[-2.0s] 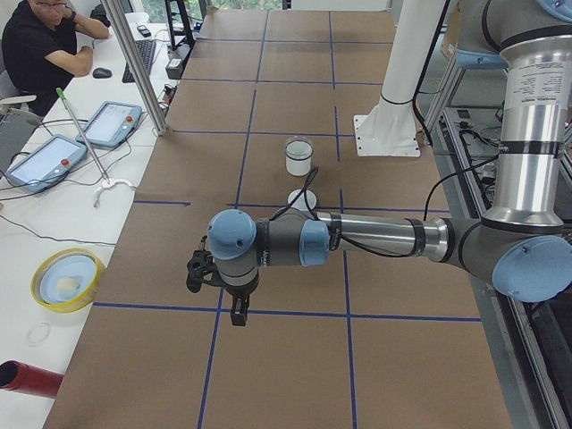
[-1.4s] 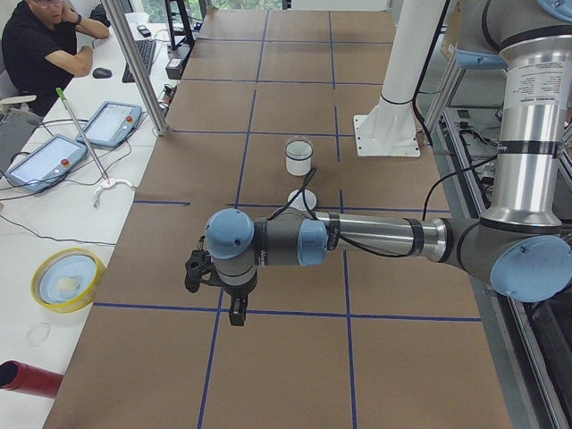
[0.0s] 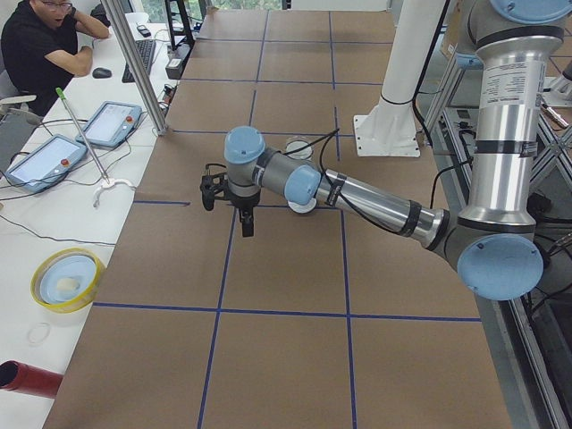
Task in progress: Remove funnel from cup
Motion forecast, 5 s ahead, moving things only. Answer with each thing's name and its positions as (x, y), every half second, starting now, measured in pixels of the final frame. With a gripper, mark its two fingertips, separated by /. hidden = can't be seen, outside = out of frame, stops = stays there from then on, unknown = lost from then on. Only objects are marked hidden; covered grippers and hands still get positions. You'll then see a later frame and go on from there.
clear glass funnel: (299, 147) (299, 147) (299, 147) (299, 147) (299, 147) (299, 147) (299, 148) (299, 148) (300, 148) (295, 137) (283, 126)
robot's left gripper: (247, 236)/(244, 209) (259, 171)/(247, 152) (279, 149)/(265, 136) (291, 146)/(276, 136) (298, 149)/(284, 140) (297, 148)/(287, 142) (296, 146)/(286, 141) (295, 147)/(287, 142) (293, 147)/(290, 144) (287, 136)/(287, 136) (275, 118)/(274, 118)

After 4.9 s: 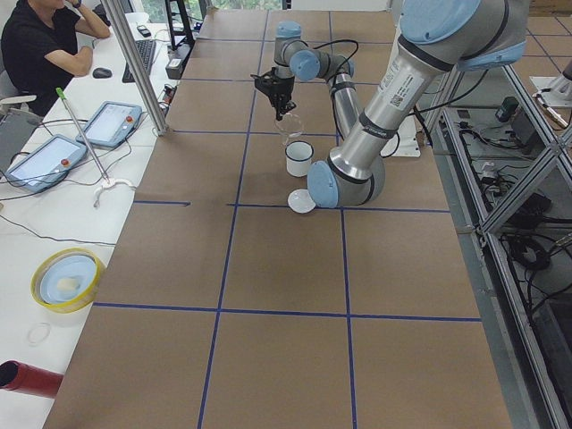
clear glass funnel: (289, 126) (264, 125) (240, 124) (233, 135) (228, 148) (223, 162) (222, 165) stops
robot's left gripper: (279, 121)/(279, 121) (255, 110)/(254, 109) (231, 110)/(231, 109) (208, 130)/(208, 129) (207, 147)/(206, 146) (215, 152)/(214, 151) (217, 155)/(216, 154) (217, 155)/(216, 155) (222, 162)/(213, 147) (240, 168)/(230, 149) (261, 182)/(251, 165)

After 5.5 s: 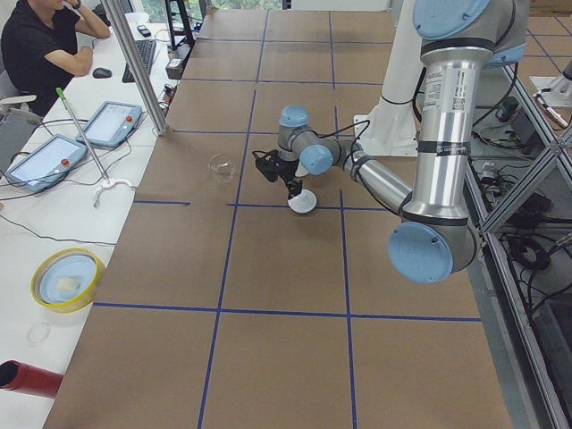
white round lid: (302, 200) (302, 200) (302, 200) (302, 200) (301, 178) (300, 162) (299, 157) (299, 151) stops
robot's left gripper: (289, 199)/(274, 183) (303, 204)/(288, 190) (309, 203)/(295, 191) (306, 200)/(300, 195) (306, 182)/(300, 177) (304, 153)/(297, 149) (300, 145)/(294, 141) (301, 146)/(295, 142) stops

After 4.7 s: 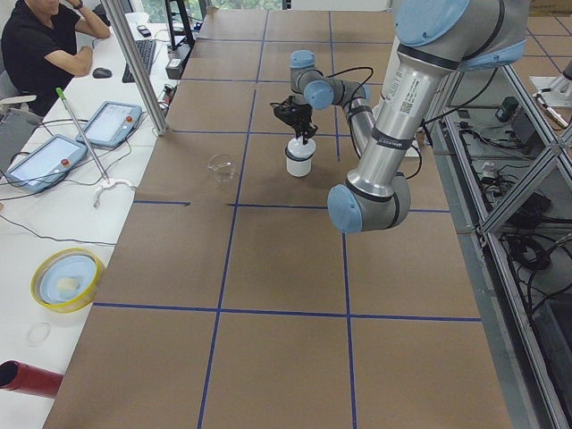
robot's left gripper: (305, 145)/(299, 140) (304, 145)/(299, 140) (303, 147)/(297, 143) (305, 149)/(295, 141) (299, 149)/(287, 137) (262, 169)/(257, 151) (237, 233)/(241, 209) (236, 310)/(246, 277) (237, 311)/(246, 277) (235, 317)/(240, 283) (235, 319)/(240, 284)

